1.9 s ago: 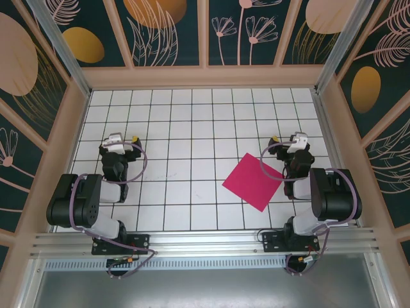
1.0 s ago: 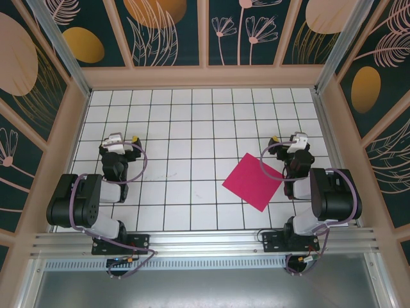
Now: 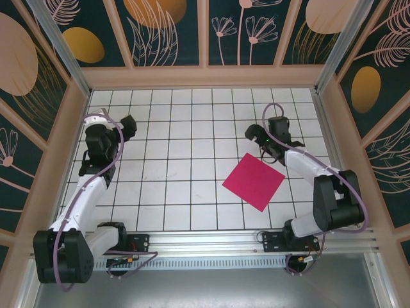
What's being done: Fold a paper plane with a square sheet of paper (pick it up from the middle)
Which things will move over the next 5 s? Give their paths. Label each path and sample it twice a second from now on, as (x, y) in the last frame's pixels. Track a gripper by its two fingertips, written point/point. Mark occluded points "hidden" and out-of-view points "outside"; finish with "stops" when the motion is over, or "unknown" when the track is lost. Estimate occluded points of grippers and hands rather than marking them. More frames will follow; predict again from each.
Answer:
red square paper sheet: (254, 182) (254, 182) (253, 180) (233, 162) (222, 152) (222, 152) (222, 152) (222, 152) (219, 152) (205, 153) (198, 153)
robot's left gripper: (106, 126)/(127, 117) (112, 129)/(133, 122) (113, 132)/(134, 124) (115, 133)/(136, 125) (117, 133)/(137, 126) (117, 134)/(137, 126) (118, 134)/(138, 127) (118, 134)/(138, 127) (119, 135)/(139, 127) (136, 144)/(151, 135) (156, 149)/(169, 140)
robot's right gripper: (250, 132)/(267, 144) (242, 153)/(258, 166) (240, 157)/(257, 169) (212, 141)/(230, 146) (207, 137)/(227, 141) (214, 143)/(234, 149) (212, 147)/(232, 151) (216, 149)/(232, 151) (216, 149)/(227, 149) (199, 152)/(203, 153) (199, 149)/(202, 150)

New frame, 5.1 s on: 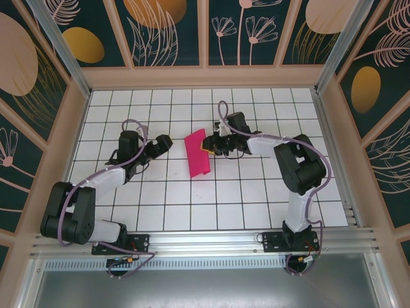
red square paper sheet: (199, 153) (199, 155) (204, 156) (206, 155) (208, 153) (209, 154) stops
robot's left gripper: (157, 149)/(170, 141) (160, 149)/(173, 140) (161, 149)/(175, 141) (167, 152)/(178, 144) (179, 151)/(190, 144) (191, 153)/(200, 148) (198, 154)/(203, 150) (203, 151)/(205, 150) (205, 152)/(207, 151) (206, 150)/(206, 149) (208, 145)/(208, 145)
robot's right gripper: (200, 148)/(203, 150) (202, 149)/(204, 151) (208, 151)/(215, 153) (209, 151)/(216, 153) (215, 149)/(223, 151) (215, 149)/(223, 151) (216, 150)/(224, 152) (217, 150)/(224, 152) (218, 150)/(225, 153) (224, 145)/(231, 149) (223, 154)/(226, 155)

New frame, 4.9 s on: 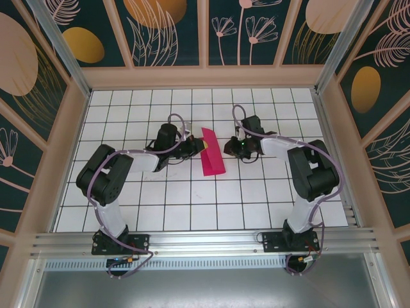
robot's left gripper: (206, 146)/(207, 146) (210, 146)/(210, 146) (203, 151)/(203, 151) (200, 153)/(201, 153) (195, 153)/(200, 152) (186, 145)/(193, 142) (189, 143)/(195, 141) (197, 148)/(200, 146) (202, 148)/(204, 147) (202, 152)/(204, 151) (202, 152)/(203, 151)
robot's right gripper: (225, 151)/(228, 153) (224, 154)/(228, 156) (220, 151)/(229, 154) (212, 151)/(221, 154) stops

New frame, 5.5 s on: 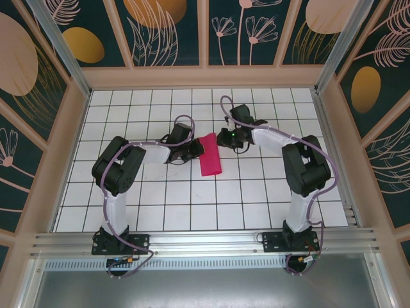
robot's right gripper: (218, 143)/(221, 144) (210, 148)/(211, 148) (212, 153)/(213, 153) (224, 152)/(224, 152) (211, 148)/(211, 148) (217, 147)/(217, 147) (212, 141)/(212, 141) (215, 141)/(215, 141) (218, 133)/(218, 133) (214, 145)/(214, 145) (215, 158)/(215, 158)

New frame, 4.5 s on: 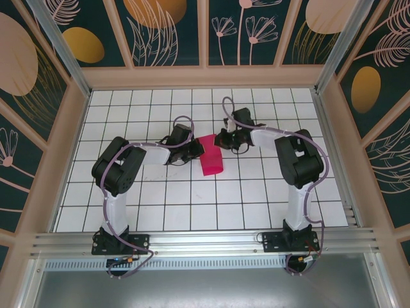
red square paper sheet: (211, 155) (211, 155) (211, 155) (211, 155) (211, 155) (209, 156) (208, 157) (204, 159) stops
robot's left gripper: (202, 152)/(202, 152) (202, 152)/(202, 152) (202, 152)/(202, 152) (202, 152)/(202, 152) (201, 152)/(202, 152) (201, 152)/(201, 152) (188, 143)/(195, 140) (174, 159)/(185, 153) (185, 160)/(189, 157) (204, 163)/(205, 163) (205, 167)/(206, 167)
robot's right gripper: (215, 144)/(215, 144) (215, 158)/(215, 158) (223, 166)/(223, 166) (212, 159)/(212, 159) (219, 171)/(219, 171) (221, 163)/(221, 163) (220, 162)/(220, 162) (208, 170)/(208, 171) (211, 154)/(211, 154) (212, 159)/(212, 160) (210, 163)/(210, 163)

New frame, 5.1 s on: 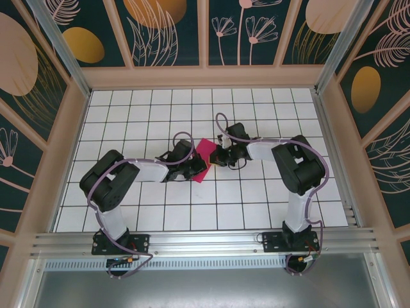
robot's left gripper: (205, 168)/(206, 167) (206, 168)/(207, 168) (206, 169)/(207, 169) (206, 169)/(207, 169) (206, 169)/(206, 169) (206, 169)/(206, 169) (207, 168)/(207, 167) (212, 160)/(213, 160) (211, 164)/(212, 164) (210, 169)/(211, 169) (205, 177)/(205, 177)
robot's right gripper: (209, 162)/(210, 162) (210, 163)/(210, 163) (210, 163)/(210, 163) (213, 154)/(213, 155) (222, 144)/(222, 144) (215, 148)/(215, 149) (211, 156)/(211, 156) stops

